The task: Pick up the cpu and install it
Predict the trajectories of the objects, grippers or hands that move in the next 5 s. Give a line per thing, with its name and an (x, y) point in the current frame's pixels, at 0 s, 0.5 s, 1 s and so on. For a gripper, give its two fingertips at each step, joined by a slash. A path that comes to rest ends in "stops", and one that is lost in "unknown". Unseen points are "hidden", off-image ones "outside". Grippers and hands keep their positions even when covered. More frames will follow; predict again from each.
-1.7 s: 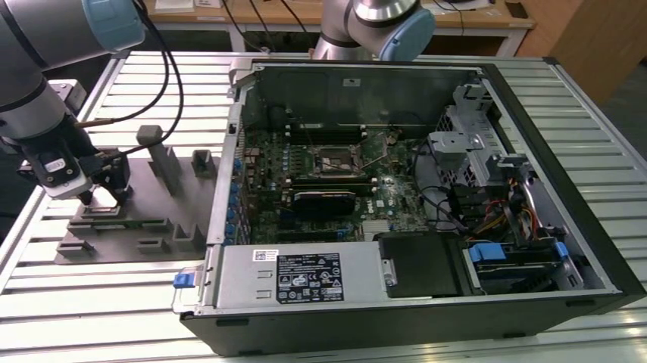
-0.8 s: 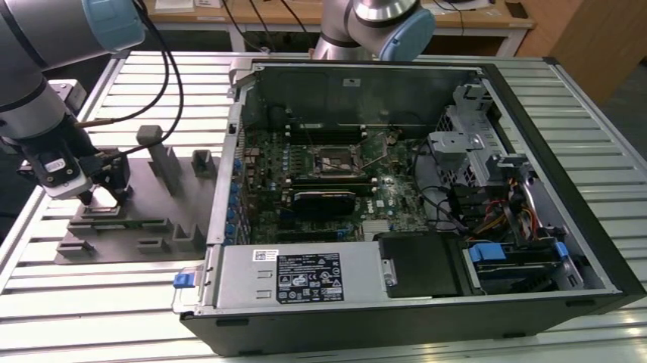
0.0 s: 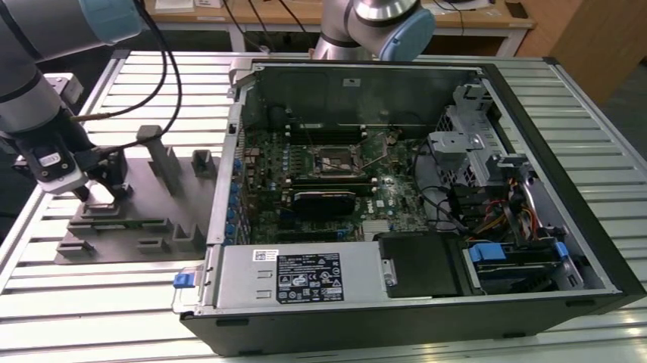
silver square CPU: (100, 195) (98, 191) (95, 189) (93, 186) (91, 183) (88, 180) (86, 177) (82, 173) (79, 169) (75, 164) (71, 160)
gripper: (119, 195)/(91, 196) (117, 192)/(88, 193) (115, 189)/(85, 190) (113, 186)/(83, 188) (112, 184)/(82, 186) (109, 181)/(79, 183) (107, 178)/(76, 179) (104, 174)/(73, 175) (101, 170)/(69, 171) (98, 165)/(65, 167) (95, 161)/(62, 163)

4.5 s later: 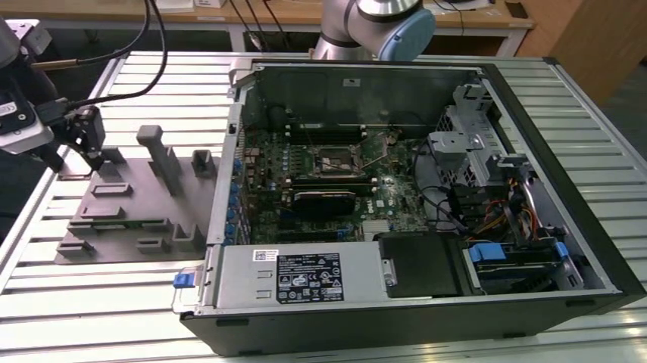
silver square CPU: (75, 164) (71, 160) (67, 155) (63, 150) (58, 145) (54, 139) (49, 133) (43, 127) (38, 121) (33, 115) (28, 109)
gripper: (98, 165)/(65, 167) (95, 161)/(62, 163) (91, 156)/(58, 158) (87, 151)/(53, 153) (83, 146)/(48, 147) (79, 140)/(43, 142) (74, 134)/(38, 136) (70, 128)/(33, 130) (66, 122)/(28, 123) (61, 115)/(22, 117) (56, 109)/(17, 111)

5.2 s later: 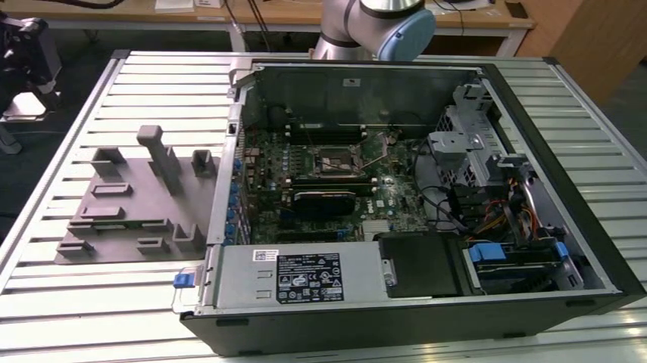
silver square CPU: (26, 107) (25, 104) (23, 101) (24, 99) (30, 99) (35, 99) (42, 99) (48, 99) (54, 98) (59, 98) (66, 98)
gripper: (54, 106)/(15, 108) (49, 98)/(8, 100) (49, 98)/(8, 100) (53, 98)/(13, 100) (60, 98)/(19, 100) (66, 98)/(26, 100) (71, 98)/(31, 100) (77, 98)/(37, 100) (82, 98)/(43, 100) (88, 98)/(48, 100) (94, 98)/(54, 100)

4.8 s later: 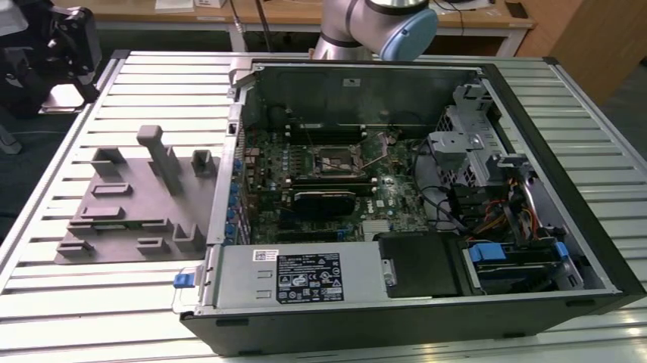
silver square CPU: (63, 98) (71, 98) (80, 98) (89, 98) (99, 98) (109, 97) (120, 97) (130, 97) (141, 97) (151, 97) (163, 97)
gripper: (91, 98)/(52, 100) (99, 98)/(59, 100) (108, 98)/(68, 100) (117, 98)/(78, 100) (126, 98)/(86, 100) (134, 98)/(96, 100) (143, 98)/(105, 100) (153, 98)/(114, 100) (163, 98)/(124, 100) (174, 98)/(135, 100) (187, 98)/(149, 100)

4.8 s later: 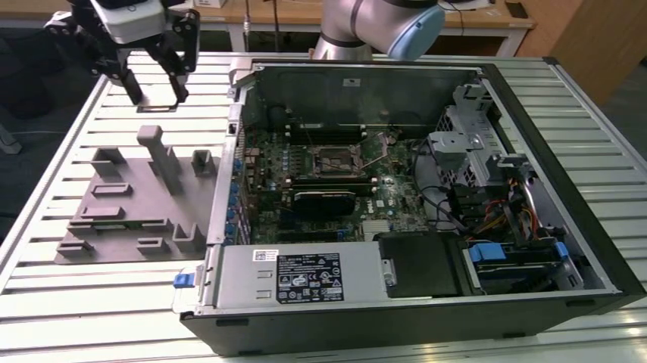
silver square CPU: (158, 97) (172, 97) (187, 97) (201, 97) (215, 97) (229, 97) (243, 97) (257, 97) (272, 97) (283, 99) (294, 100)
gripper: (181, 98)/(143, 100) (196, 98)/(158, 100) (210, 98)/(173, 100) (224, 98)/(186, 100) (238, 98)/(200, 100) (251, 98)/(214, 100) (265, 98)/(228, 100) (279, 98)/(242, 100) (293, 98)/(256, 100) (304, 99)/(268, 100) (314, 102)/(278, 103)

